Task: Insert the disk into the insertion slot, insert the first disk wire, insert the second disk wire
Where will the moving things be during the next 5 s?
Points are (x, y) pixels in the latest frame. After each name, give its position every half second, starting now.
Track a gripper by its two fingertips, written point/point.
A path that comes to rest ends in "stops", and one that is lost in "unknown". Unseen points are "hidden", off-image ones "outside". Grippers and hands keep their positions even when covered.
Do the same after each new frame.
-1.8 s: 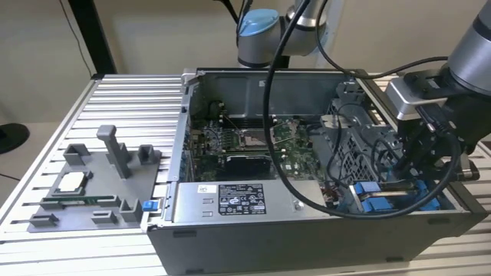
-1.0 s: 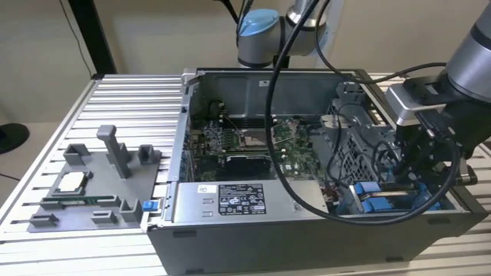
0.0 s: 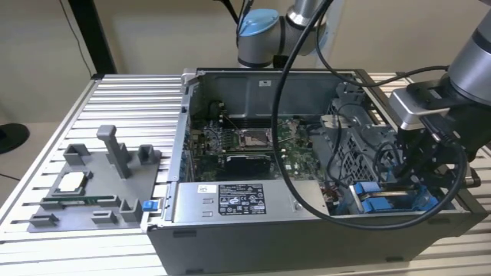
gripper: (402, 179)/(402, 179) (402, 179)/(402, 179) (401, 178)/(401, 178) (401, 179)/(401, 179) (400, 180)/(400, 180) (399, 182)/(399, 182) (390, 156)/(417, 203) (390, 156)/(417, 202) (393, 151)/(422, 198) (400, 141)/(430, 189) (405, 139)/(436, 187)

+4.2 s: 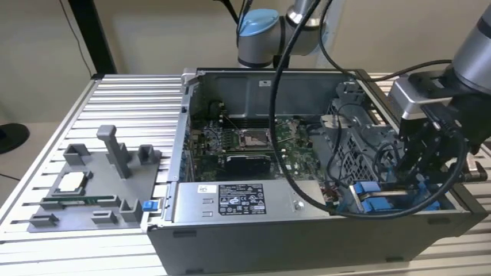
gripper: (396, 147)/(425, 194) (402, 140)/(433, 187) (407, 139)/(439, 187) (414, 139)/(446, 188) (420, 140)/(453, 189) stops

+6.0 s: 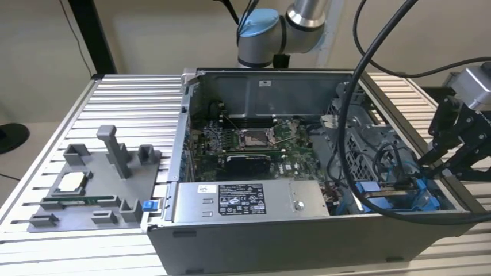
gripper: (419, 141)/(448, 191) (419, 142)/(447, 191) (419, 142)/(447, 191) (426, 169)/(426, 169) (426, 169)/(426, 169) (426, 169)/(426, 169) (425, 169)/(425, 169) (423, 170)/(423, 170) (422, 170)/(422, 170) (425, 166)/(425, 166) (428, 159)/(428, 159)

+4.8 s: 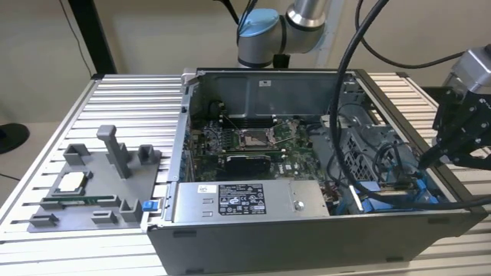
blue SATA data cable: (407, 162) (404, 158) (400, 156) (393, 154) (391, 156) (389, 159) (387, 161) stops
gripper: (427, 161)/(427, 161) (426, 156)/(426, 156) (417, 152)/(417, 152) (404, 151)/(404, 151) (390, 153)/(390, 153) (389, 157)/(389, 157) (395, 162)/(395, 162) (398, 169)/(398, 169) stops

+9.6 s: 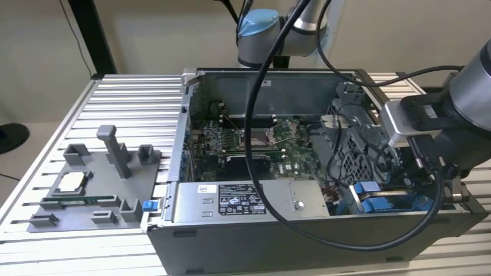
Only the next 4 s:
gripper: (397, 178)/(397, 178) (397, 179)/(397, 179) (398, 179)/(398, 179) (397, 179)/(397, 179) (396, 181)/(396, 181) (394, 183)/(394, 183) (389, 153)/(412, 206) (396, 143)/(421, 197) (403, 133)/(430, 187)

